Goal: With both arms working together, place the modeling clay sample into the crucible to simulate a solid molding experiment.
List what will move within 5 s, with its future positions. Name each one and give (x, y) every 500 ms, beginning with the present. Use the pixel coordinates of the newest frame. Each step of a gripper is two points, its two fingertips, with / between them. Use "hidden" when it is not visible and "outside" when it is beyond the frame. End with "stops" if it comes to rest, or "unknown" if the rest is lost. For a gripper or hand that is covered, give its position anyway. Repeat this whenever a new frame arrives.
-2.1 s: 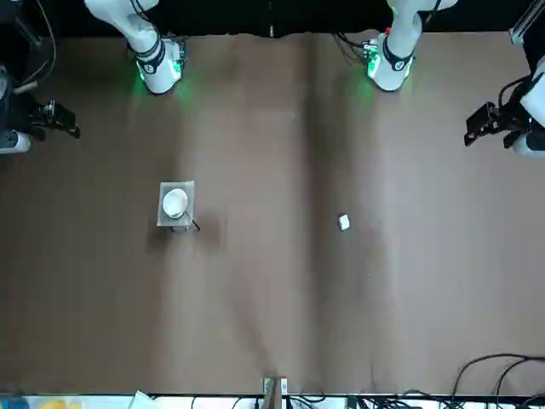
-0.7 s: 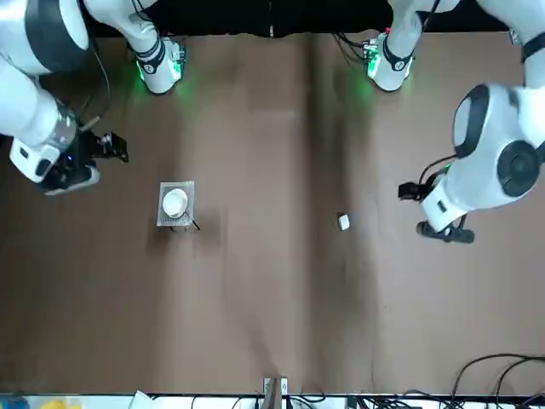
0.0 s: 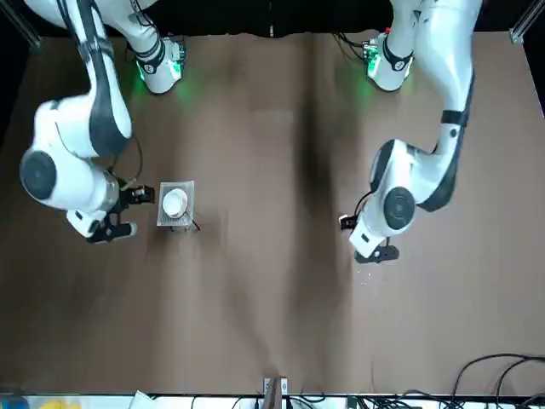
white crucible: (175, 202) (175, 202) (175, 202) (175, 202) (175, 202) (175, 202) (175, 202) (175, 201) (178, 197) (198, 186) (237, 179)
left gripper: (155, 203)/(155, 195) (160, 205)/(159, 198) (165, 205)/(164, 199) (166, 206)/(166, 200) (168, 206)/(168, 200) (168, 206)/(168, 201) (168, 206)/(168, 201) (167, 205)/(167, 200) (170, 201)/(170, 196) (192, 190)/(192, 185) (232, 182)/(232, 177)
right gripper: (341, 230)/(340, 220) (336, 234)/(339, 221) (331, 229)/(342, 219) (335, 227)/(344, 219) (336, 227)/(346, 219) (338, 227)/(346, 220) (339, 228)/(346, 221) (338, 230)/(345, 224) (335, 236)/(341, 229) (330, 237)/(336, 230) (322, 230)/(328, 223)

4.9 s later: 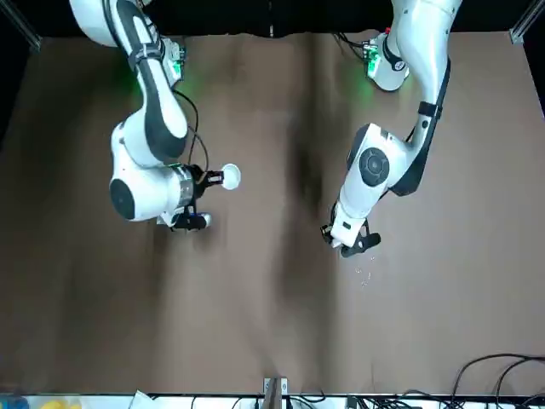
white crucible: (230, 176) (256, 185) (270, 192) (281, 187) (289, 184) (293, 185) hidden hidden hidden (285, 198) (260, 210)
white modeling clay piece: hidden hidden hidden hidden hidden hidden hidden hidden hidden (285, 197) (260, 208)
left gripper: (224, 180)/(224, 175) (251, 187)/(251, 182) (266, 193)/(266, 188) (277, 188)/(277, 183) (284, 184)/(284, 179) (288, 186)/(288, 181) (289, 186)/(289, 181) (287, 189)/(287, 184) (286, 191)/(286, 186) (279, 199)/(280, 194) (254, 210)/(255, 204)
right gripper: (325, 237)/(331, 230) (312, 212)/(318, 206) (294, 195)/(300, 189) (294, 199)/(299, 192) (295, 202)/(300, 195) (292, 204)/(297, 196) (289, 202)/(293, 194) (287, 202)/(292, 194) (284, 211)/(291, 191) (296, 219)/(302, 199) (334, 224)/(333, 213)

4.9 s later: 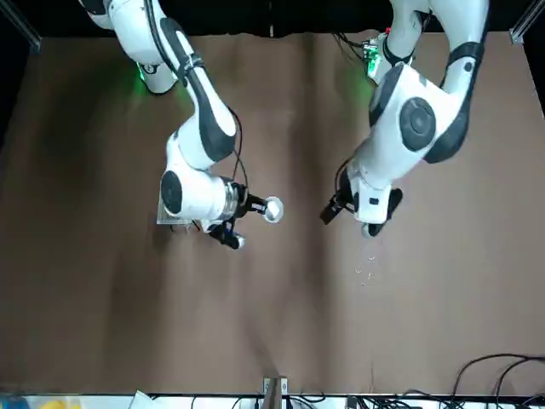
white crucible: (272, 210) (227, 211) (191, 213) (176, 210) (174, 204) stops
white modeling clay piece: (272, 208) (227, 210) (191, 211) (176, 209) (173, 203) stops
left gripper: (267, 209)/(267, 204) (220, 212)/(221, 207) (185, 215)/(185, 209) (169, 213)/(169, 208) (166, 209)/(165, 203) (165, 206)/(165, 201) (167, 205)/(166, 200) (168, 205)/(167, 200) (169, 205)/(168, 200) (168, 206)/(167, 199) (159, 204)/(157, 197)
right gripper: (324, 223)/(324, 212) (362, 227)/(359, 217) (398, 220)/(395, 206) (416, 213)/(414, 196) (423, 206)/(421, 187) (433, 204)/(431, 184) (437, 204)/(436, 184) (435, 202)/(433, 182) stops

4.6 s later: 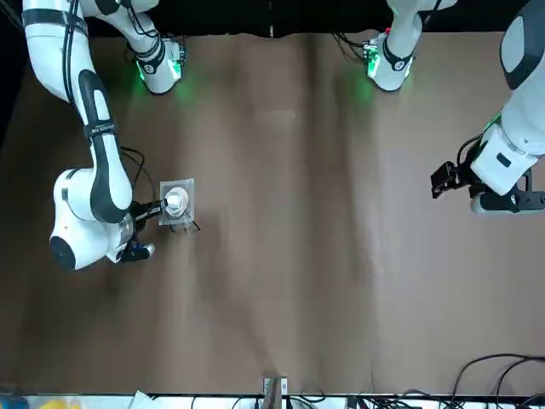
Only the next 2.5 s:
left gripper: (168, 206)/(166, 199) (156, 204)/(155, 197) (145, 201)/(143, 194) (132, 192)/(131, 185) (118, 171)/(117, 163) (104, 150)/(103, 141)

